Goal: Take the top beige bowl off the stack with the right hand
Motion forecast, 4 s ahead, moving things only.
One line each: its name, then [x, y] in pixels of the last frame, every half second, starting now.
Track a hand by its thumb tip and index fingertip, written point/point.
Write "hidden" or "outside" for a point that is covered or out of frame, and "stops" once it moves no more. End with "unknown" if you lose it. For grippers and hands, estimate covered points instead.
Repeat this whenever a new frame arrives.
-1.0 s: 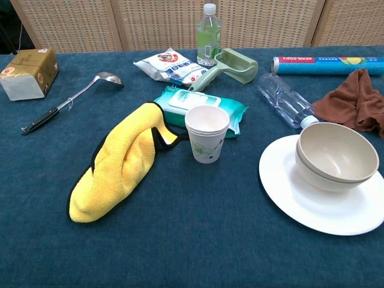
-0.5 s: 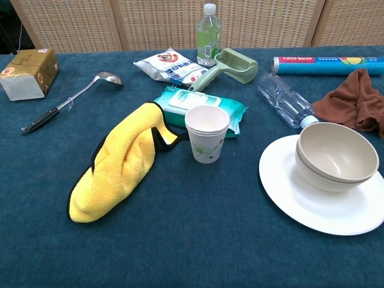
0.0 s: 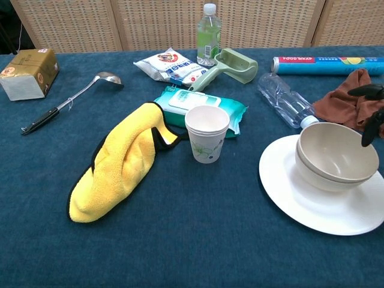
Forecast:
beige bowl: [338, 154] [338, 154] [338, 154] [333, 154] [340, 95] [381, 81] [383, 117] hidden [383, 144]
black robot hand: [383, 172]/[364, 145] [369, 188]/[350, 164] [361, 186]/[351, 173] [356, 178]/[355, 172] [367, 120]/[368, 113] outside outside outside outside

